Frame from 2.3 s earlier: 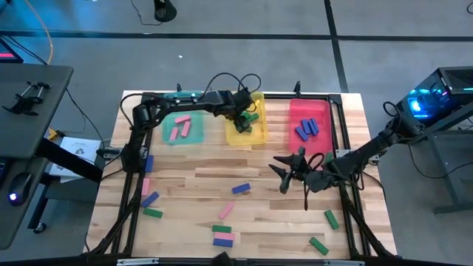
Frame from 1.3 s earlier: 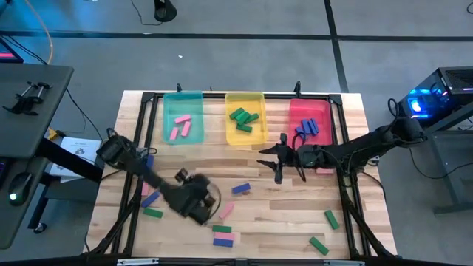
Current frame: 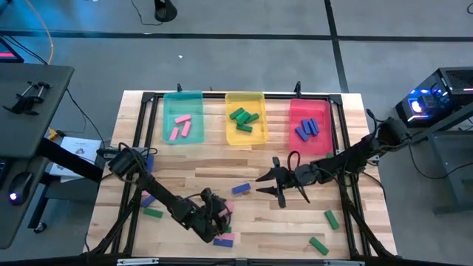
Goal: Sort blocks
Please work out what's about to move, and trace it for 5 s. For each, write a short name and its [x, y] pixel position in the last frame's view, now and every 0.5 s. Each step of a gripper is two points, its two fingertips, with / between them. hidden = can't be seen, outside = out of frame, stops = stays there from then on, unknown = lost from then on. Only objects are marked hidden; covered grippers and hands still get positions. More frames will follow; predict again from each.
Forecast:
pink block: [226, 209] [216, 177] [205, 144] [196, 118] [195, 116] [196, 117] hidden [196, 117] stops
blue block: [241, 188] [241, 188] [241, 188] [241, 188] [241, 188] [241, 188] [241, 188] [241, 188] [241, 188] [256, 183] [291, 149]
robot's left gripper: [226, 200]/[231, 211] [230, 194]/[231, 196] [219, 138]/[221, 140] [192, 108]/[194, 109] [190, 113]/[193, 114] [191, 109]/[197, 113] [206, 125]/[212, 132] [217, 164]/[222, 173] [219, 178]/[224, 186] [226, 181]/[231, 188] [233, 181]/[238, 189]
robot's right gripper: [256, 189]/[255, 182] [260, 191]/[260, 183] [267, 193]/[268, 185] [274, 192]/[276, 185] [274, 192]/[276, 185] [274, 191]/[276, 184] [271, 198]/[271, 190] [252, 195]/[252, 184] [240, 192]/[239, 183] [252, 188]/[253, 185] [291, 147]/[294, 145]

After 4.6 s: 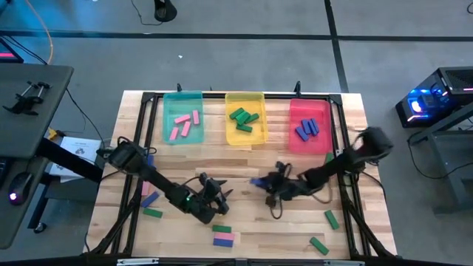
blue block: [259, 183] [299, 141] [311, 131] [317, 129] [320, 127] stops
green block: [319, 246] [319, 246] [319, 246] [319, 246] [319, 246] [319, 246] [318, 246] [318, 245] [317, 244] [316, 243] [306, 239]
robot's left gripper: [228, 182]/[233, 189] [234, 181]/[239, 189] [240, 179]/[244, 188] [240, 179]/[245, 188] [241, 179]/[245, 188] [243, 194]/[246, 203] [239, 200]/[242, 210] [239, 200]/[242, 209] [239, 200]/[242, 210] [238, 202]/[241, 211] [237, 208]/[239, 219]
robot's right gripper: [257, 183]/[258, 180] [300, 140]/[302, 138] [310, 127]/[313, 126] [307, 125]/[312, 124] [304, 127]/[313, 122] [289, 184]/[292, 175] [308, 242]/[308, 230] [313, 251]/[317, 241] [299, 245]/[303, 235] [313, 244]/[317, 234] [303, 240]/[304, 234]

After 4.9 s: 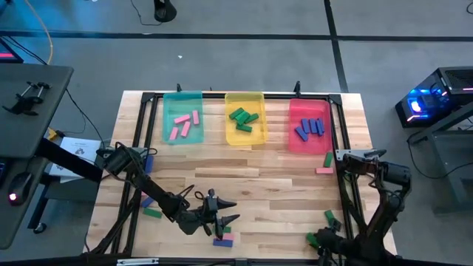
green block: [315, 242] [270, 227] [243, 229] [234, 226] [233, 214] hidden hidden hidden [239, 136] stops
robot's left gripper: [237, 206]/[240, 216] [233, 215]/[234, 227] [233, 217]/[234, 230] [241, 215]/[242, 228] [240, 220]/[241, 224] [242, 171]/[244, 174] [236, 123]/[238, 125] [235, 123]/[239, 127] [229, 118]/[235, 127] [192, 199]/[196, 211] [154, 215]/[155, 227]
robot's right gripper: [308, 243]/[311, 235] [265, 226]/[267, 223] [238, 233]/[238, 228] [230, 227]/[229, 222] [230, 231]/[228, 220] [263, 221]/[266, 208] [281, 227]/[284, 214] [280, 227]/[283, 215] [279, 227]/[282, 214] [263, 218]/[267, 207] [253, 213]/[257, 201]

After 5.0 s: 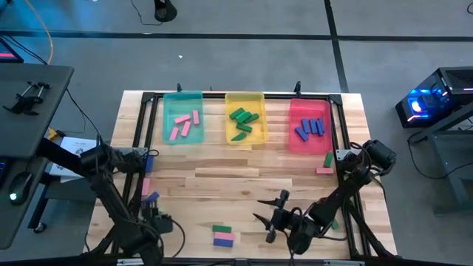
green block: hidden hidden hidden [249, 220] [252, 220] [254, 215] [249, 167] [248, 131] [251, 126] stops
robot's left gripper: [154, 215]/[155, 227] [157, 206]/[156, 216] [172, 209]/[172, 212] [239, 220]/[239, 224] [257, 216]/[257, 221] [257, 213]/[256, 221] [228, 206]/[230, 216] [204, 222]/[208, 230] [195, 227]/[199, 235] [174, 224]/[180, 229] [152, 200]/[157, 203]
robot's right gripper: [253, 213]/[257, 201] [253, 219]/[256, 207] [268, 236]/[269, 224] [265, 236]/[265, 224] [250, 226]/[252, 214] [246, 218]/[247, 214] [246, 174]/[247, 171] [250, 121]/[252, 119] [253, 128]/[256, 124] [248, 122]/[253, 115] [259, 174]/[260, 163]

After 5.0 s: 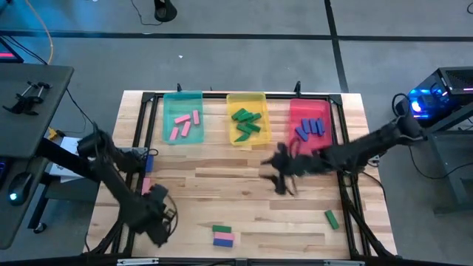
blue block: hidden hidden [154, 201] [156, 205] [167, 206] [210, 201] [223, 216] [228, 224] [229, 224] [233, 223] [255, 208]
robot's left gripper: [152, 200]/[157, 203] [148, 192]/[153, 196] [152, 190]/[160, 197] [150, 197]/[158, 203] [161, 204]/[163, 205] [216, 200]/[217, 203] [233, 213]/[233, 217] [230, 223]/[230, 227] [230, 221]/[230, 226] [231, 220]/[231, 225] [229, 215]/[229, 227]
robot's right gripper: [259, 174]/[260, 163] [277, 204]/[278, 192] [283, 210]/[283, 198] [286, 213]/[286, 201] [284, 220]/[283, 208] [266, 232]/[265, 220] [233, 228]/[234, 216] [225, 226]/[227, 213] [226, 234]/[226, 221] [226, 228]/[226, 220] [256, 215]/[257, 211]

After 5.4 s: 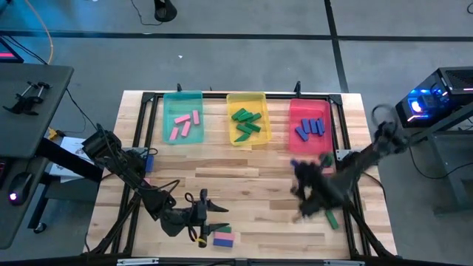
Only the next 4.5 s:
blue block: [295, 164] [302, 129] [303, 131] stops
green block: [222, 229] [222, 229] [222, 229] [222, 229] [222, 229] [222, 229] [222, 229] [226, 209] [229, 195] [229, 193]
pink block: [224, 236] [224, 236] [224, 236] [224, 236] [224, 236] [224, 236] [225, 235] [231, 216] [234, 203] [233, 201]
robot's left gripper: [229, 212]/[229, 224] [229, 211]/[230, 223] [229, 211]/[229, 223] [227, 212]/[228, 224] [198, 248]/[197, 262] [212, 238]/[212, 249] [219, 224]/[221, 233] [225, 207]/[228, 216] [225, 194]/[228, 203] [201, 208]/[204, 217]
robot's right gripper: [300, 167]/[302, 164] [306, 138]/[309, 136] [307, 140]/[311, 138] [307, 127]/[313, 124] [287, 159]/[290, 153] [268, 202]/[269, 194] [249, 230]/[249, 220] [248, 231]/[248, 222] [242, 217]/[243, 209] [237, 209]/[238, 200]

